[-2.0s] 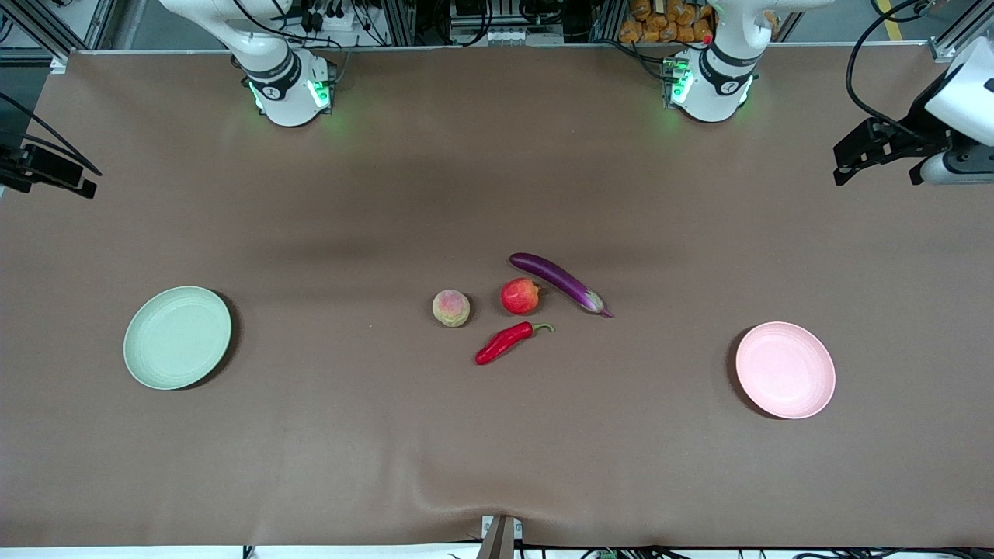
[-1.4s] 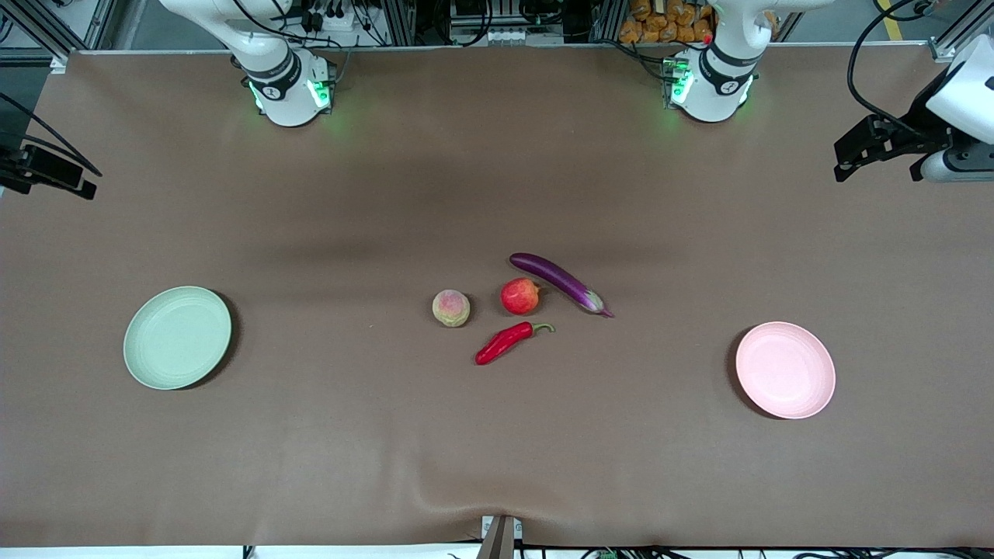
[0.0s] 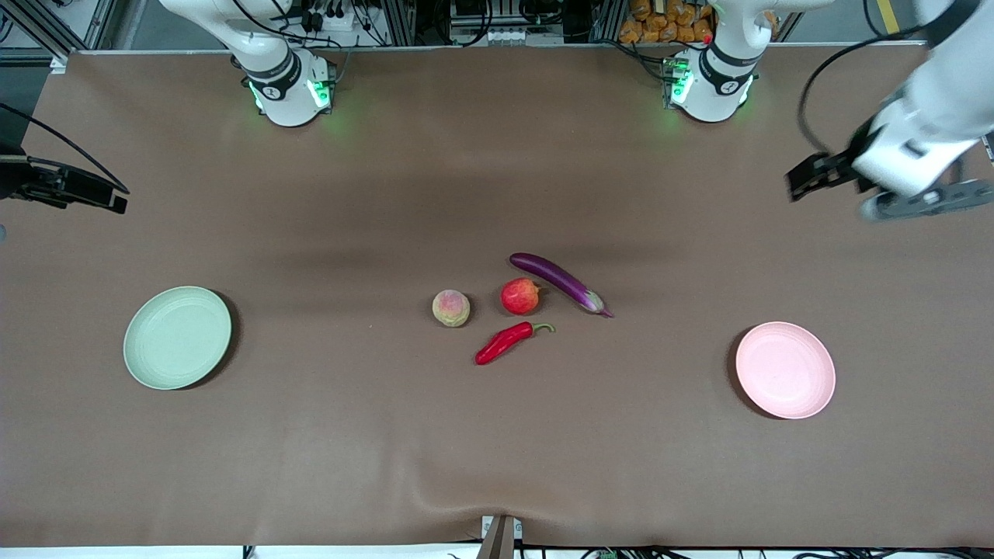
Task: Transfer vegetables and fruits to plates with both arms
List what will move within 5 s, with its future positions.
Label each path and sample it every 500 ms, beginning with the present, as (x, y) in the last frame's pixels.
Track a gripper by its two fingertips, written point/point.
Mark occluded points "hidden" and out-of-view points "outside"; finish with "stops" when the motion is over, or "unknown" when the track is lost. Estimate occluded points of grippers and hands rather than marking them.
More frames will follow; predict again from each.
purple eggplant: (561, 281) (561, 281) (561, 281) (561, 281) (574, 291) (649, 314) (751, 333) (785, 350) (798, 352) stops
pink-green peach: (450, 307) (450, 307) (450, 307) (450, 307) (450, 307) (450, 307) (450, 307) (450, 307) (383, 309) (251, 311) (150, 318)
robot's left gripper: (796, 196)/(857, 187) (660, 248)/(703, 228) (579, 278)/(607, 252) (562, 295)/(583, 271) (563, 293)/(573, 282) (646, 325)/(659, 316) (764, 345)/(780, 340) (787, 361)/(804, 358) (774, 368)/(809, 361) (695, 381)/(729, 360) (604, 370)/(624, 334)
robot's right gripper: (70, 203)/(124, 207) (122, 211)/(162, 225) (205, 245)/(240, 266) (287, 266)/(325, 285) (346, 282)/(379, 308) (405, 294)/(437, 318) (427, 298)/(461, 317) (436, 297)/(464, 313) (391, 303)/(419, 321) (230, 300)/(264, 312) (122, 316)/(157, 316)

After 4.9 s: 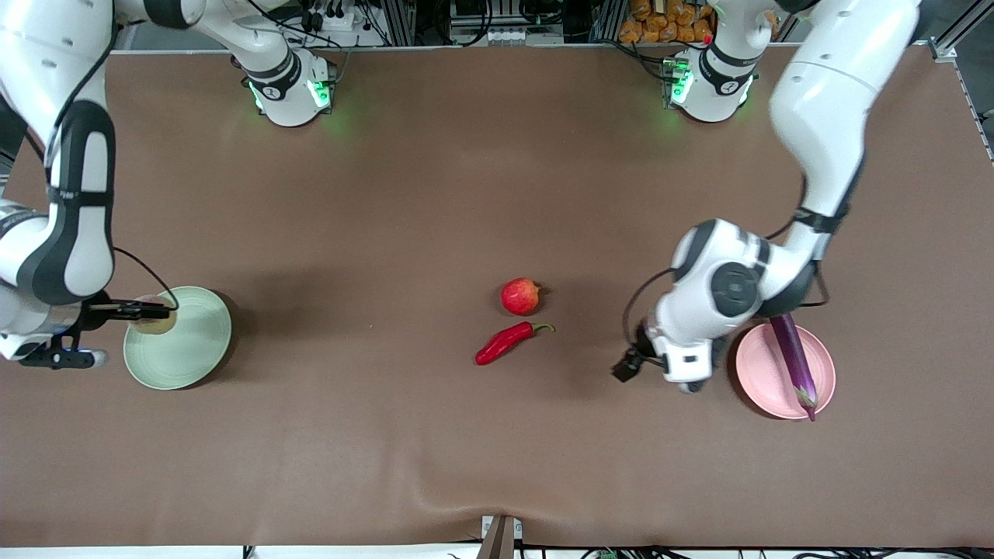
pink-green peach: (152, 315) (136, 334) (148, 342) stops
red chili pepper: (508, 342) (508, 342) (508, 342) (508, 342) (508, 342) (508, 342) (508, 342) (512, 344) (565, 375) (676, 389) (746, 381)
robot's left gripper: (617, 371)/(640, 336) (547, 373)/(555, 330) (490, 363)/(513, 330) (480, 370)/(519, 364) (481, 366)/(518, 377) (485, 358)/(519, 376) (485, 344)/(517, 362) (492, 346)/(504, 357) (535, 376)/(547, 384) (662, 405)/(676, 409) (741, 401)/(752, 396)
robot's right gripper: (130, 312)/(165, 313) (110, 335)/(146, 331) (119, 343)/(160, 337) (142, 320)/(180, 319) (172, 299)/(205, 310) (191, 292)/(222, 307) (200, 291)/(232, 307) (200, 290)/(232, 306) (225, 287)/(258, 306) (309, 282)/(344, 305) (423, 278)/(459, 301)

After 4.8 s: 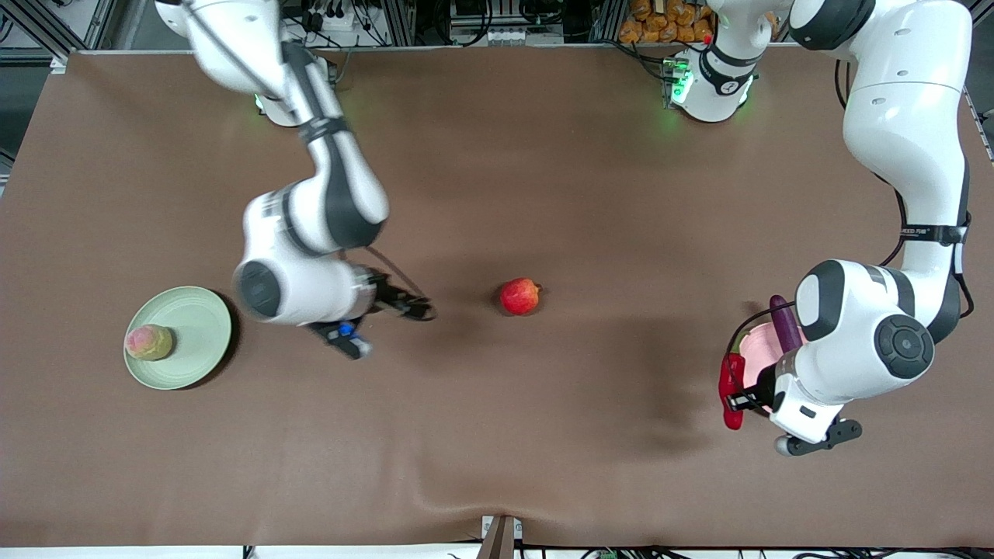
red chili pepper: (731, 385) (778, 372) (780, 368) (770, 371) stops
red pomegranate: (520, 295) (520, 295) (520, 295) (520, 296) (430, 303) (313, 310) (196, 318) (194, 328) (194, 336) stops
robot's left gripper: (730, 407)/(743, 403) (780, 393)/(791, 388) (780, 388)/(794, 382) (788, 391)/(829, 373) (819, 375)/(872, 356) (847, 307)/(909, 292) (852, 254)/(921, 245) (853, 216)/(918, 205) (852, 204)/(916, 193) (829, 202)/(893, 194) (833, 203)/(898, 196)
robot's right gripper: (390, 279)/(426, 302) (483, 276)/(514, 303) (499, 282)/(529, 308) (507, 285)/(534, 307) (472, 300)/(499, 325) (321, 311)/(353, 335) (176, 318)/(209, 330) (162, 333)/(198, 340) (151, 333)/(189, 339) (79, 281)/(131, 281) (44, 180)/(105, 181)

